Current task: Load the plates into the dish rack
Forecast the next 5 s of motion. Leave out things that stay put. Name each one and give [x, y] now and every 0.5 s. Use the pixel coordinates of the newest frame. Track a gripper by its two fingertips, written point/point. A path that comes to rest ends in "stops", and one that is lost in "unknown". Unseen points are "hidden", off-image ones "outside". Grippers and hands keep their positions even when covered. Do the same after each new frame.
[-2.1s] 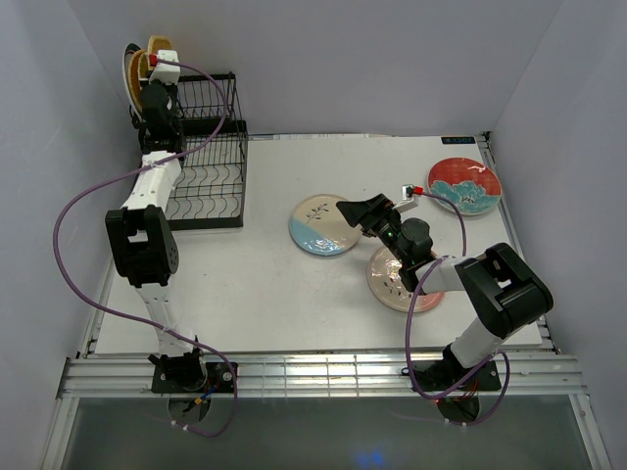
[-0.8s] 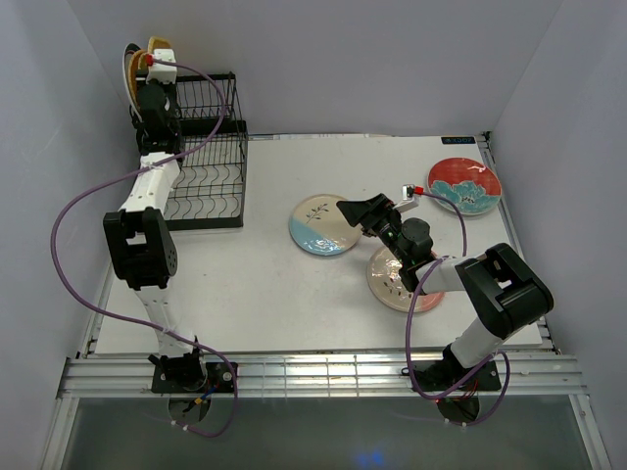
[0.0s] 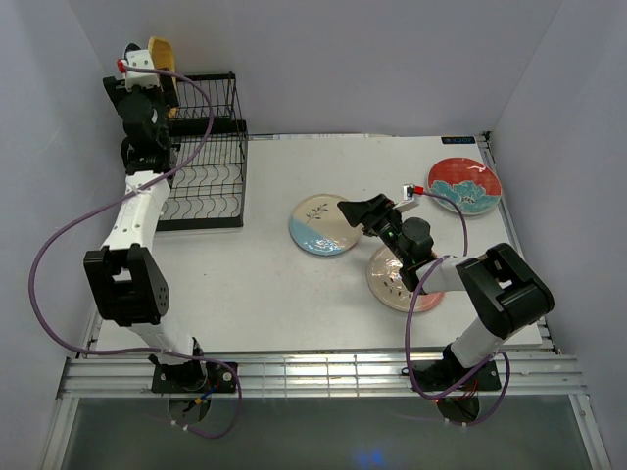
robot's left gripper: [125, 81]/[160, 76] [188, 104]/[225, 102] [244, 157]/[274, 158] [256, 181]/[284, 184] [255, 184]/[284, 186] [256, 183]/[284, 185] [257, 183]/[286, 186] [257, 182]/[286, 186] [265, 188]/[292, 193] stops
robot's right gripper: [340, 202]/[354, 208] [343, 200]/[358, 203] [357, 197]/[376, 199] [378, 197]/[403, 205] [388, 193]/[414, 208] [391, 198]/[421, 209] [385, 206]/[416, 207] [396, 194]/[425, 195] [426, 190]/[452, 186] [425, 184]/[450, 179] [434, 186]/[437, 185]

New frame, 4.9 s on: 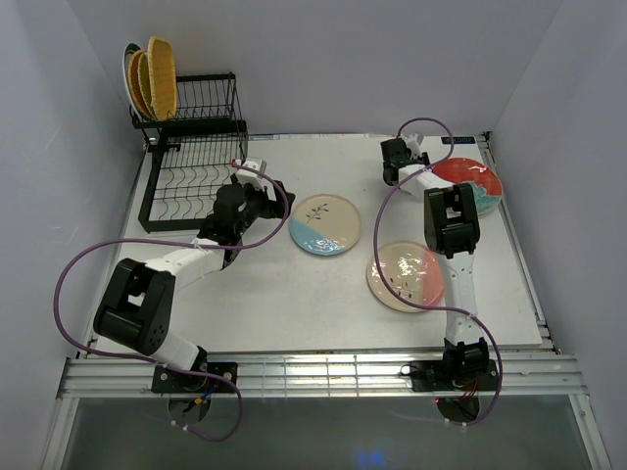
red plate with teal flower: [466, 186] [464, 191] [436, 194] [408, 199] [392, 199] [376, 200] [359, 201] [336, 204] [327, 204] [325, 205] [320, 208]
robot's left gripper: [267, 188]/[294, 195] [267, 188]/[294, 194] [270, 188]/[296, 195] [271, 188]/[297, 196] [282, 203]/[306, 213] [296, 210]/[319, 228] [300, 213]/[323, 235] [310, 216]/[333, 240] [308, 204]/[328, 218] [311, 207]/[311, 207] [300, 212]/[300, 212]
robot's right gripper: [432, 185]/[439, 184] [434, 191]/[436, 191] [412, 190]/[413, 189] [386, 197]/[387, 196] [377, 179]/[379, 179] [369, 169]/[371, 169] [361, 175]/[362, 175] [340, 177]/[342, 178] [331, 181]/[332, 182] [332, 181]/[334, 183] [317, 158]/[338, 180]

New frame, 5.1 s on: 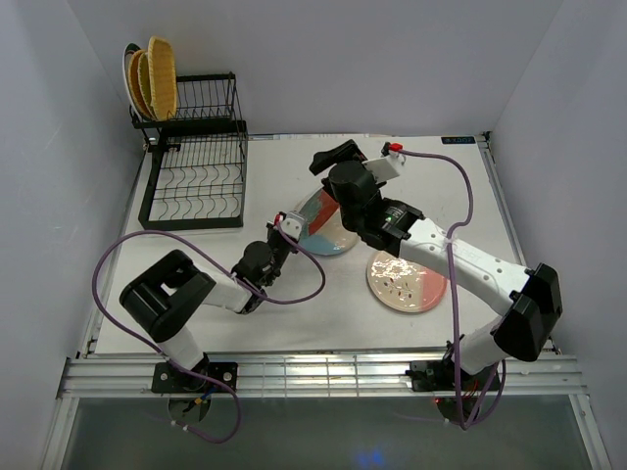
red plate with teal flower: [319, 209] [310, 203] [299, 148] [262, 108] [213, 78] [187, 60] [178, 52] [169, 55] [168, 66] [174, 75] [178, 77]
robot's left gripper: [299, 212]/[299, 212] [288, 205]/[288, 205] [277, 154]/[277, 154] [232, 98]/[232, 98] [182, 79]/[182, 79] [171, 77]/[171, 77] [172, 71]/[172, 71] [145, 64]/[145, 64] [149, 70]/[149, 70] [158, 83]/[158, 83] [166, 86]/[166, 86]
robot's right gripper: [318, 155]/[339, 177] [358, 177]/[387, 194] [377, 216]/[408, 224] [369, 223]/[400, 230] [364, 222]/[395, 228] stops

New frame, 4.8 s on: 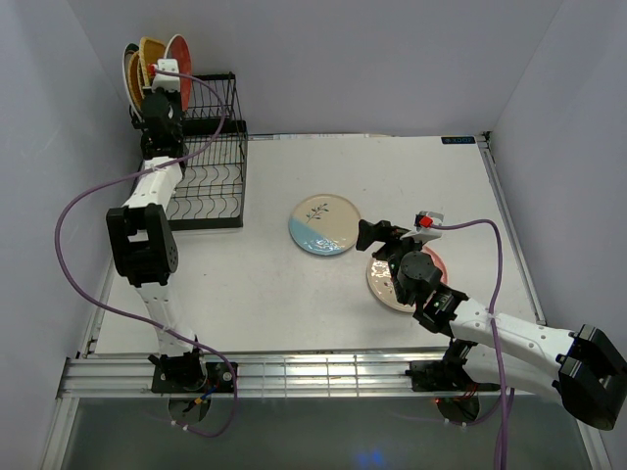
robot's left gripper: [164, 85]/[164, 85] [166, 86]/[166, 86] [160, 81]/[168, 81] [152, 81]/[174, 80] [149, 76]/[181, 74] [131, 62]/[167, 59] [107, 63]/[149, 57] [193, 151]/[223, 150] [227, 187]/[255, 189] stops
robot's right gripper: [362, 220]/[393, 226] [361, 220]/[392, 226] [361, 220]/[392, 226] [361, 221]/[392, 226] [360, 221]/[391, 226] [359, 222]/[390, 226] [350, 221]/[382, 222] [334, 225]/[366, 219] [336, 228]/[367, 219] [330, 232]/[360, 220] [310, 243]/[331, 226]

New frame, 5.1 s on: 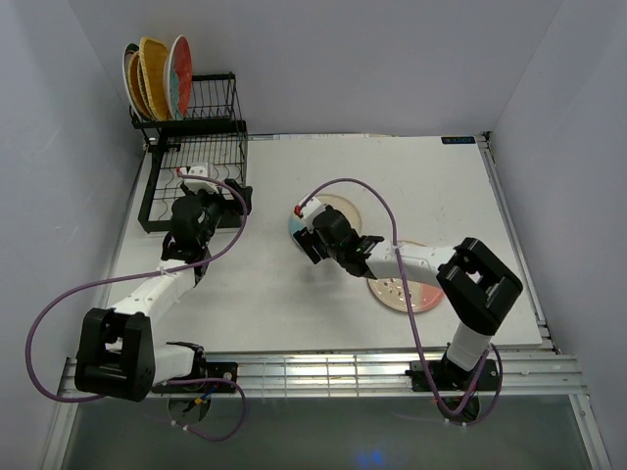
cream and blue plate: [325, 224] [325, 224] [327, 225] [329, 226] [329, 227] [324, 230] [319, 233] [314, 233] [308, 228] [300, 225] [290, 220]
robot's left gripper: [222, 187]/[250, 187] [221, 191]/[249, 189] [218, 191]/[246, 188] [225, 194]/[252, 188] [254, 210]/[276, 201] [272, 228]/[290, 216] [278, 229]/[294, 216] [289, 232]/[298, 224] [289, 221]/[290, 219] [283, 221]/[286, 220] [272, 214]/[276, 214]
robot's right gripper: [309, 245]/[327, 229] [300, 251]/[310, 239] [301, 250]/[305, 245] [311, 252]/[311, 251] [307, 245]/[307, 245] [300, 243]/[300, 243] [292, 249]/[292, 248] [286, 246]/[287, 246] [285, 242]/[285, 241] [280, 243]/[287, 234] [297, 235]/[315, 220]

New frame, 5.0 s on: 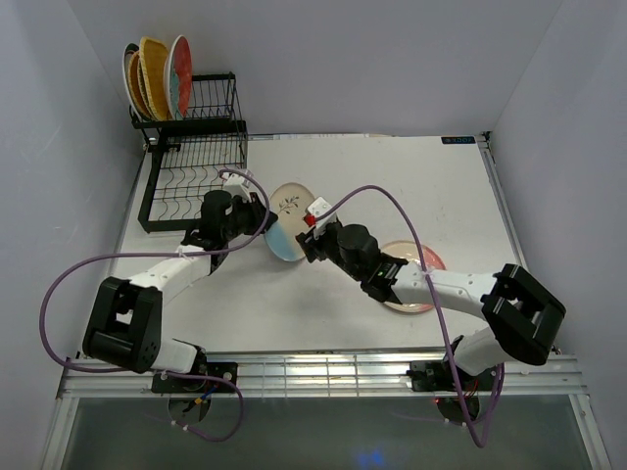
cream and blue plate: [291, 222] [271, 181] [241, 117] [193, 87] [183, 63] [193, 72] [189, 65] [178, 57] [186, 69] [190, 74] [192, 76]
robot's left gripper: [273, 215]/[277, 215] [254, 174]/[258, 174] [225, 111]/[230, 112] [178, 83]/[184, 83] [166, 62]/[171, 62] [178, 68]/[183, 68] [177, 63]/[182, 63] [164, 54]/[169, 55] [170, 67]/[174, 67] [175, 74]/[179, 74] [177, 76]/[182, 76]
robot's right gripper: [296, 236]/[312, 220] [326, 223]/[349, 214] [333, 223]/[356, 215] [332, 224]/[354, 216] [330, 225]/[352, 217] [330, 225]/[352, 217] [329, 225]/[351, 216] stops

